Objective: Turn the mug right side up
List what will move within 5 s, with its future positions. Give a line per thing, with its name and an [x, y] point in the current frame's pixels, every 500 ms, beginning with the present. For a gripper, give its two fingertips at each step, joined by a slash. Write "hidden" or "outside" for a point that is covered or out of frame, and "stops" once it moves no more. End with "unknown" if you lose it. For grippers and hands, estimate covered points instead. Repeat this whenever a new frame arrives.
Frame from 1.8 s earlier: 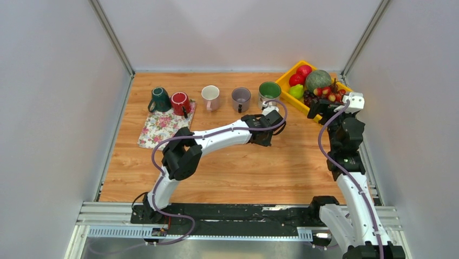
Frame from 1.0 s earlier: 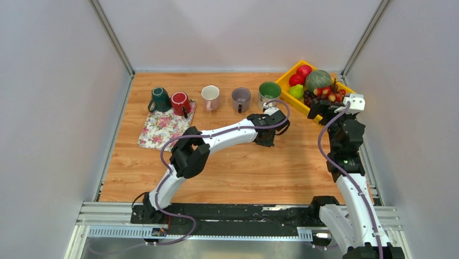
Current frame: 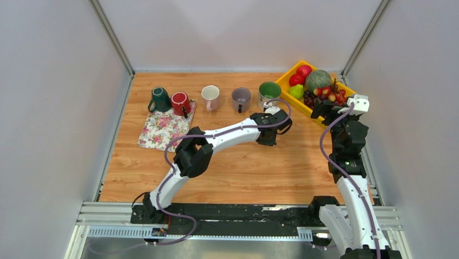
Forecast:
robot's left gripper: [266, 143]/[268, 143] [266, 141]/[271, 142] [267, 143]/[272, 143] [269, 144]/[274, 145] [256, 145]/[268, 148] [226, 115]/[239, 118] [168, 109]/[181, 108] [148, 99]/[161, 103] [148, 102]/[159, 107] [148, 102]/[158, 107] [148, 97]/[157, 100]
robot's right gripper: [317, 99]/[341, 103] [317, 99]/[341, 102] [317, 99]/[341, 102] [318, 99]/[341, 102] [318, 99]/[341, 102] [315, 101]/[338, 103] [309, 103]/[333, 103] [303, 106]/[326, 102] [300, 109]/[323, 104] stops

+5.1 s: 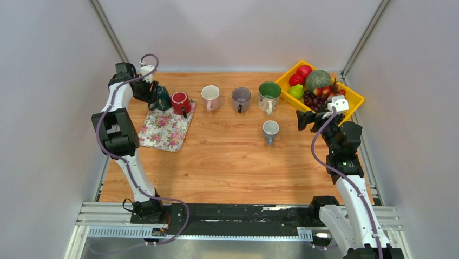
robot's left gripper: [148, 97]/[158, 100] [153, 98]/[161, 101] [156, 102]/[164, 105] [153, 101]/[160, 103] [156, 102]/[162, 103] stops

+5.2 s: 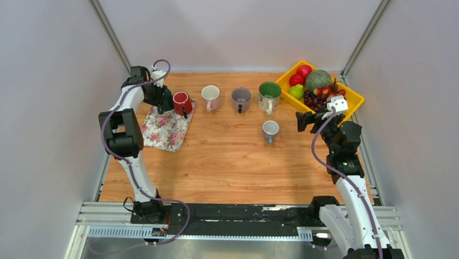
dark green mug: [164, 99] [163, 98] [163, 98] [163, 98] [163, 98] [163, 98] [163, 98] [163, 97] [162, 97] [160, 91] [165, 82]
robot's left gripper: [158, 102]/[165, 104] [159, 103]/[161, 104] [157, 103]/[160, 103] [155, 103]/[160, 104] [155, 103]/[160, 104] [156, 104]/[160, 105] [157, 104]/[162, 105] [159, 103]/[159, 103] [159, 104]/[160, 104] [155, 97]/[156, 97] [153, 92]/[155, 93]

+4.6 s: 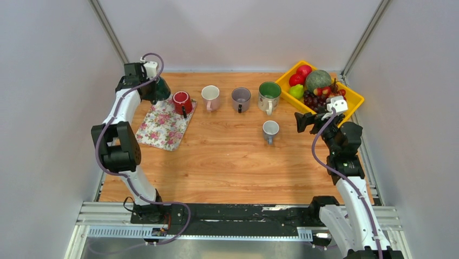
dark green mug: [159, 89] [166, 81] [188, 75] [215, 73] [225, 72] [222, 74] [225, 78] [232, 82] stops
robot's left gripper: [154, 95]/[155, 96] [156, 90]/[158, 90] [182, 89]/[183, 89] [216, 81]/[217, 81] [228, 89]/[228, 90] [224, 88]/[224, 89] [227, 91]/[227, 92] [235, 96]/[235, 97] stops
robot's right gripper: [295, 113]/[317, 107] [291, 114]/[312, 107] [280, 117]/[295, 103] [277, 108]/[287, 93] [269, 106]/[275, 90] [254, 106]/[257, 94] [241, 101]/[243, 91] [240, 99]/[241, 90] [239, 97]/[240, 91] stops

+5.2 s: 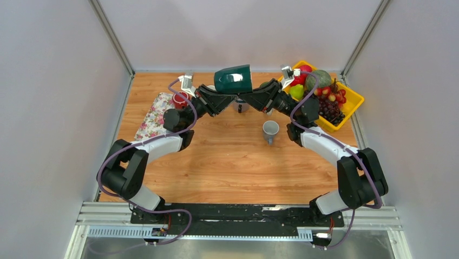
dark green mug: [233, 80] [234, 80] [232, 82] [234, 82] [236, 79] [244, 84] [245, 91] [245, 102] [245, 109] hidden hidden
robot's left gripper: [238, 95]/[238, 96] [240, 96]/[240, 96] [245, 103]/[245, 108] [248, 111]/[248, 118] [246, 123]/[246, 134] [220, 118]/[223, 130] [172, 110]/[183, 119] [148, 113]/[167, 118] [145, 115]/[163, 119] stops
robot's right gripper: [241, 94]/[241, 93] [242, 94]/[242, 93] [242, 93]/[242, 92] [242, 94]/[243, 93] [244, 91]/[245, 90] [248, 95]/[250, 95] [248, 102]/[251, 101] [252, 111]/[255, 110] [244, 127]/[247, 127] [245, 131]/[248, 131] [245, 137]/[247, 136]

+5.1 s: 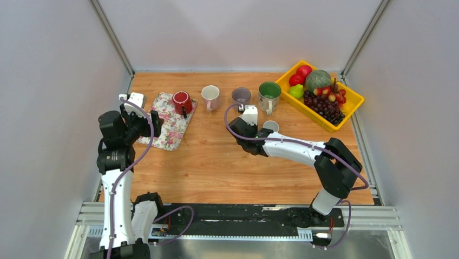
robot's right gripper: [245, 136]/[247, 136] [241, 134]/[244, 134] [239, 133]/[242, 133] [238, 135]/[241, 135] [239, 134]/[241, 134] [239, 134]/[242, 134] [240, 134]/[242, 134] [240, 134]/[242, 134] [236, 132]/[244, 133] [235, 128]/[249, 129] [221, 110]/[240, 104]

